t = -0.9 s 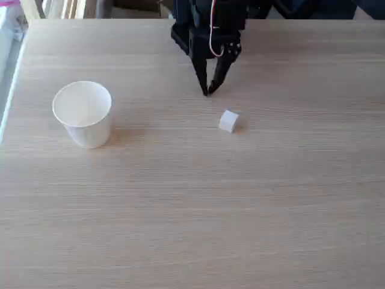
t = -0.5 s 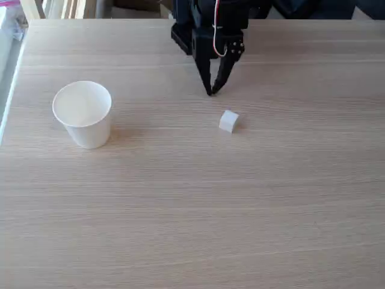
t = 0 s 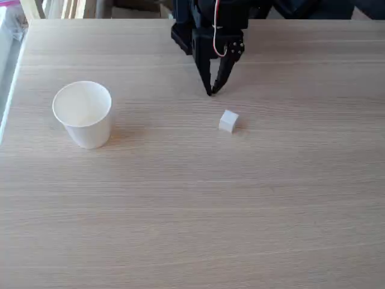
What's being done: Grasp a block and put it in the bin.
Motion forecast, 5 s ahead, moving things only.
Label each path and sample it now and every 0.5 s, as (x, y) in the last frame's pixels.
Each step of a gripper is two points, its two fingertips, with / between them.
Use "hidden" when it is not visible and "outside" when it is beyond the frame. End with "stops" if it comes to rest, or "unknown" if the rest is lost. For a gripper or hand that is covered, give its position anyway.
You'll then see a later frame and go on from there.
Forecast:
small white cube: (229, 121) (229, 121) (229, 121) (229, 121) (229, 121) (229, 121) (229, 121) (229, 121) (225, 122) (153, 114) (85, 98)
gripper: (211, 94)/(211, 94) (211, 94)/(211, 94) (215, 91)/(215, 91) (224, 94)/(239, 94) (223, 99)/(250, 104) (222, 108)/(248, 114) (220, 116)/(246, 122) (219, 121)/(245, 127) (219, 123)/(229, 125) (164, 122)/(175, 125) (73, 93)/(80, 100)

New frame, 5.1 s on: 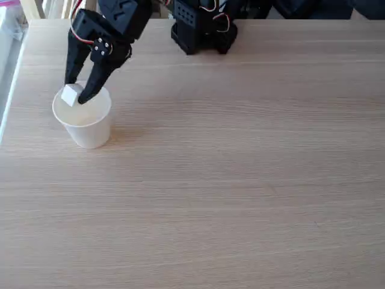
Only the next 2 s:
small white cube: (72, 95) (88, 127) stops
gripper: (69, 94)/(77, 100) (63, 95)/(80, 109) (123, 106)/(123, 106) (214, 103)/(214, 103) (216, 94)/(216, 94)

